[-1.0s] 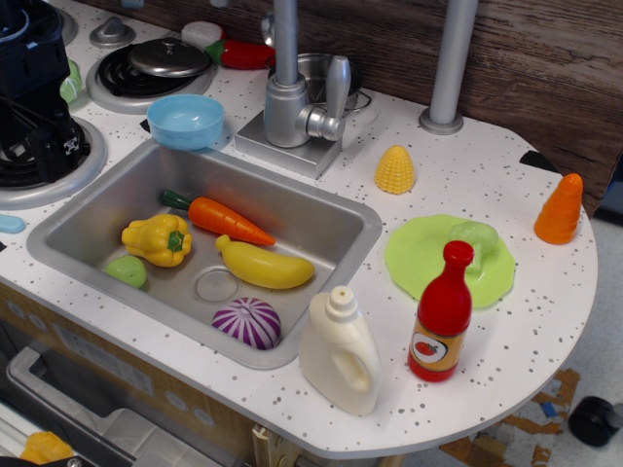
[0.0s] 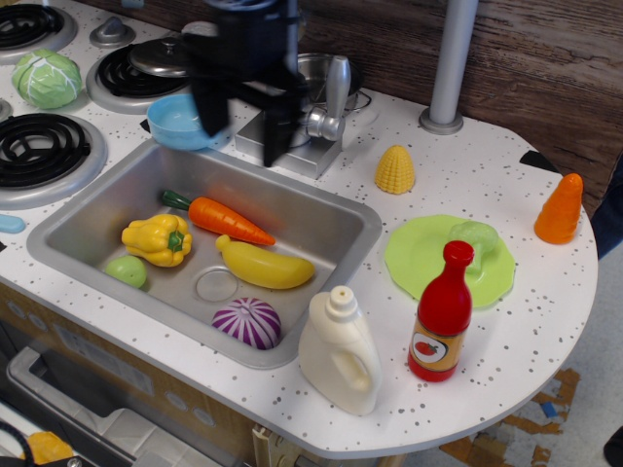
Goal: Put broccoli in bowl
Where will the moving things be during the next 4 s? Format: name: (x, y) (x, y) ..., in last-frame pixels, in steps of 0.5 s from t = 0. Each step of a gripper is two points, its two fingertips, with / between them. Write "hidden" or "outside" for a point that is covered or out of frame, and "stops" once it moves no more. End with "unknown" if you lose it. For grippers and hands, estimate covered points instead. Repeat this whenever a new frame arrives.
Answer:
green toy broccoli: (473, 243) (473, 243) (473, 243) (473, 243) (473, 243) (461, 228) (401, 135) (278, 103) (184, 96)
light green plate: (450, 262) (450, 262) (450, 262) (450, 262) (450, 262) (447, 263) (435, 270) stops
black robot gripper: (212, 135)/(271, 164) (359, 154)/(431, 179) (443, 213)/(515, 234) (436, 241)/(507, 260) (435, 252)/(504, 269) (428, 241)/(483, 253) (364, 151)/(419, 162) (248, 119)/(296, 129) (160, 111)/(201, 120)

